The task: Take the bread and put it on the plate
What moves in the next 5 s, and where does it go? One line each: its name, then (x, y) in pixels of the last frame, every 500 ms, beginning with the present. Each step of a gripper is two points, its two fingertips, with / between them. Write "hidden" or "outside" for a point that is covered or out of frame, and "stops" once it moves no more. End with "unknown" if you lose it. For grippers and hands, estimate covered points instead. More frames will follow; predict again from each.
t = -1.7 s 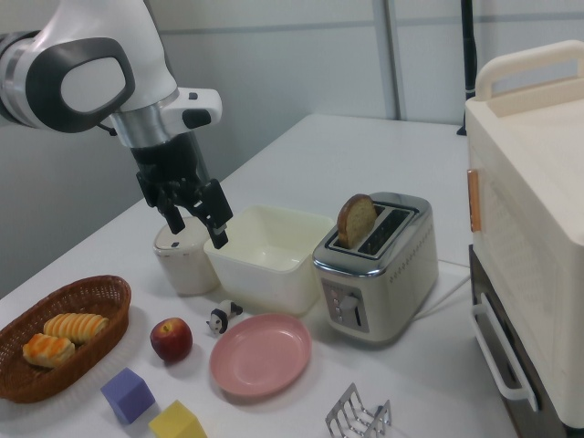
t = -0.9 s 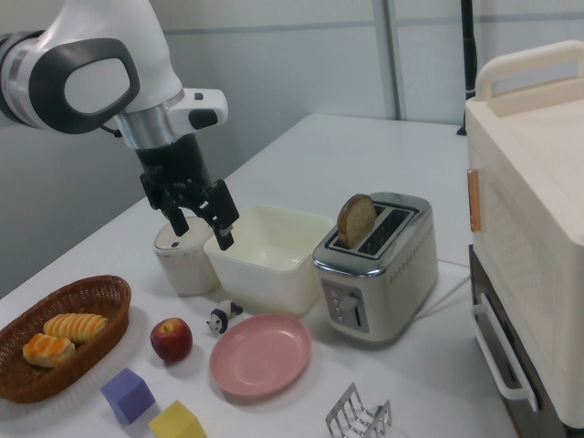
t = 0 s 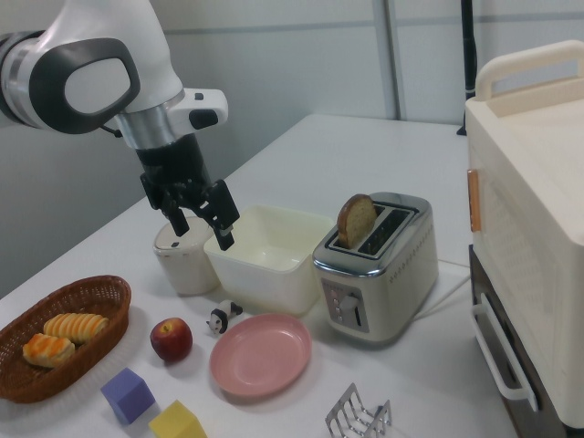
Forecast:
gripper: (227, 246)/(186, 234) (227, 246)/(186, 234) (227, 247)/(186, 234) (229, 249)/(188, 236) (231, 250)/(190, 238) (241, 253)/(201, 241) (273, 243)/(232, 231) (307, 248)/(267, 238) (326, 238)/(286, 229) (339, 240)/(300, 232) (339, 236)/(300, 228)

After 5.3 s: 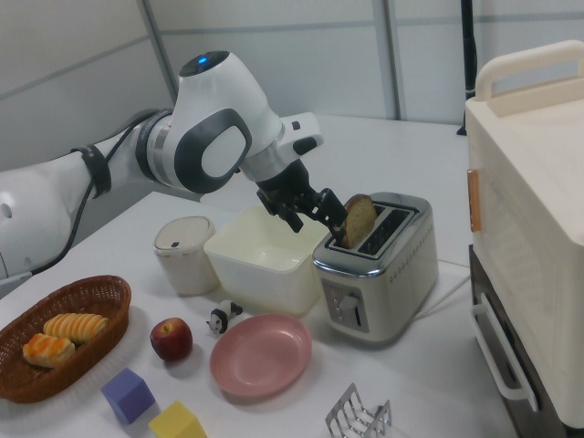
gripper: (341, 237)/(302, 230) (350, 228)/(311, 222) (357, 225)/(318, 221) (354, 219)/(315, 218) (352, 228)/(313, 226) (356, 224)/(318, 223) (359, 225)/(322, 224) (360, 226)/(326, 226) (366, 227)/(333, 228) (353, 230)/(350, 230) (365, 228)/(336, 229)

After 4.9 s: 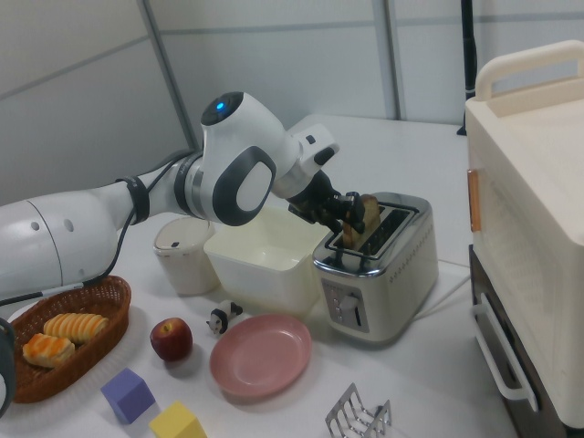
slice of bread: (362, 235) (361, 235) (361, 235) (362, 233) (364, 232) (350, 220) (335, 207) (320, 194) (297, 208) (274, 231) (256, 259)
gripper: (362, 229)/(340, 230) (368, 225)/(337, 227) (372, 221)/(341, 223) (360, 226)/(355, 227) (359, 224)/(355, 225) (335, 213)/(331, 214) (323, 198)/(318, 198) (309, 179)/(304, 179) (291, 198)/(286, 198) (260, 197)/(255, 198) (250, 237)/(245, 237)

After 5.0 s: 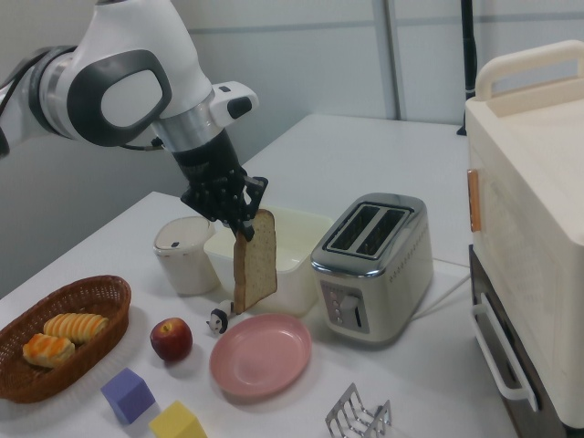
slice of bread: (255, 260) (244, 263) (232, 265) (226, 266) (223, 266) (222, 265) (221, 264) (220, 263) (226, 278) (232, 292) (236, 304)
gripper: (250, 237)/(245, 237) (237, 239)/(232, 239) (221, 241)/(216, 241) (221, 243)/(216, 243) (220, 243)/(215, 244) (218, 243)/(213, 244) (215, 241)/(210, 242) (216, 242)/(211, 242) (216, 242)/(211, 243) (230, 268)/(225, 268) (233, 287)/(228, 288)

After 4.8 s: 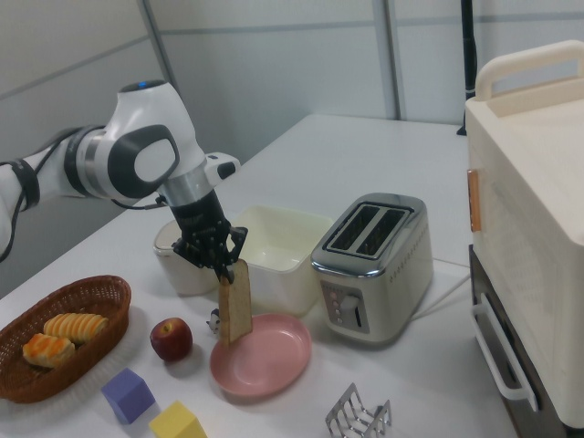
slice of bread: (235, 302) (236, 306) (237, 310) (238, 315) (252, 339) (261, 346) (269, 348) stops
gripper: (231, 281)/(227, 282) (234, 289)/(230, 290) (235, 293)/(231, 294) (236, 293)/(230, 294) (249, 288)/(215, 293) (252, 285)/(211, 291) (248, 266)/(205, 272) (239, 224)/(193, 230) (258, 221)/(210, 222) (263, 232)/(214, 231) (263, 239)/(214, 237)

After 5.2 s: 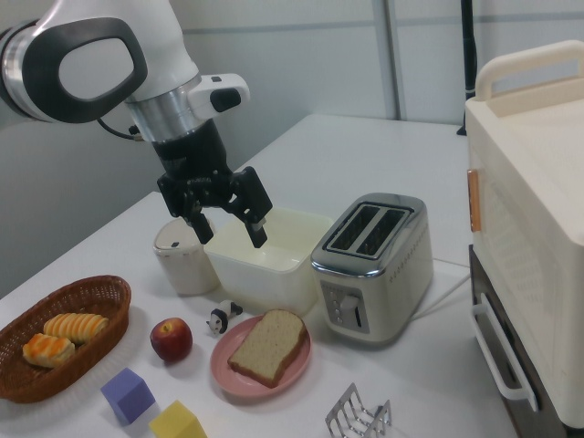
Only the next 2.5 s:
gripper: (260, 244)/(211, 240) (258, 243)/(209, 241) (255, 242)/(207, 239) (230, 233)/(186, 226) stops

